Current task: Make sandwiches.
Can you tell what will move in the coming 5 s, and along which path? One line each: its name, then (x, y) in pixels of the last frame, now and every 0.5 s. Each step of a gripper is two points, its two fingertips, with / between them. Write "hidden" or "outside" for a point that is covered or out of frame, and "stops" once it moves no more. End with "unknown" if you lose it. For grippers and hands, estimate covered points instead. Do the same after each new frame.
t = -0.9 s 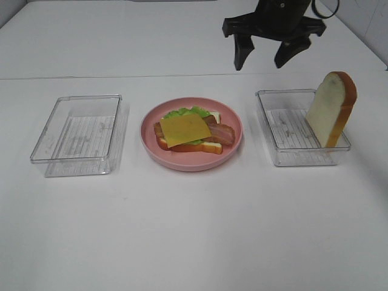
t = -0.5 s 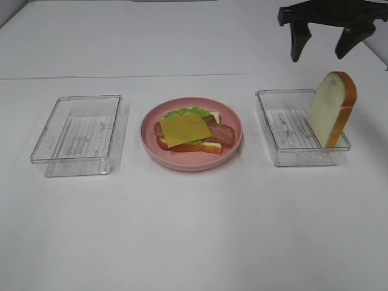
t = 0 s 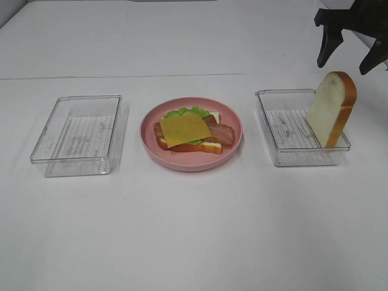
white bread slice: (331, 109) (330, 110) (321, 95) (274, 61) (197, 71) (180, 91) (179, 112) (184, 120) (186, 123) stops
black robot gripper: (320, 67)/(363, 74) (323, 88)/(351, 85) (323, 74)/(340, 70) (282, 36)/(300, 37) (208, 47)/(224, 53) (194, 70)/(209, 79) (194, 90)/(211, 102) (215, 94)/(246, 110) (263, 75)/(309, 88) (302, 55)/(355, 62) outside

